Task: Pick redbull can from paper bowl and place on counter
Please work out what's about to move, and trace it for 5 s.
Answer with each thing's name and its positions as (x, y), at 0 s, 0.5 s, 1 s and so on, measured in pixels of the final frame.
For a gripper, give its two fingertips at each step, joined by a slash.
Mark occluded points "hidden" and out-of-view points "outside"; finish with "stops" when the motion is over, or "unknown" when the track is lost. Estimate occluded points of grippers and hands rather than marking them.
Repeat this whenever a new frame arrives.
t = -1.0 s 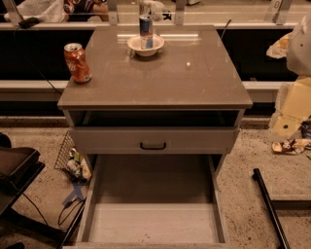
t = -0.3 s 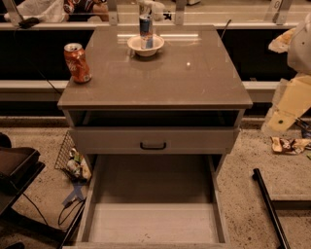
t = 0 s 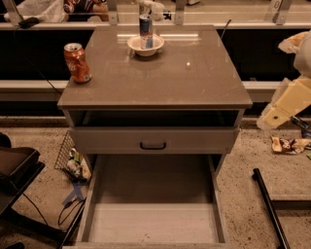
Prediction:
robot gripper with yellow fingers: (260, 125)/(279, 47) (241, 109)/(276, 46) (222, 86)/(265, 29) (215, 79)/(260, 26) (192, 53)/(239, 12) (173, 23)/(216, 0) (156, 9)/(191, 0) (147, 12)/(176, 0) (137, 21)/(160, 2) (134, 30)/(157, 12) (131, 34)/(155, 17)

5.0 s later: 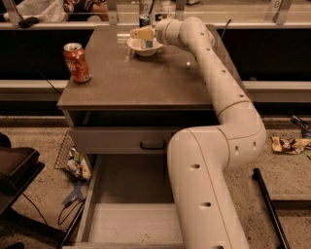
blue and silver Red Bull can: (145, 32) (146, 31) (146, 31) (143, 26) (142, 18) (151, 13) (152, 20) (146, 37) (135, 63) (133, 64) (132, 66)
robot gripper with yellow fingers: (131, 34)/(155, 17) (135, 31)/(152, 20) (138, 31)/(150, 23) (135, 24)/(147, 17) (134, 15)/(147, 8) (142, 8)/(155, 2) (142, 16)/(155, 9) (136, 36)/(149, 27) (125, 63)/(138, 53) (123, 64)/(137, 54) (119, 67)/(138, 51)

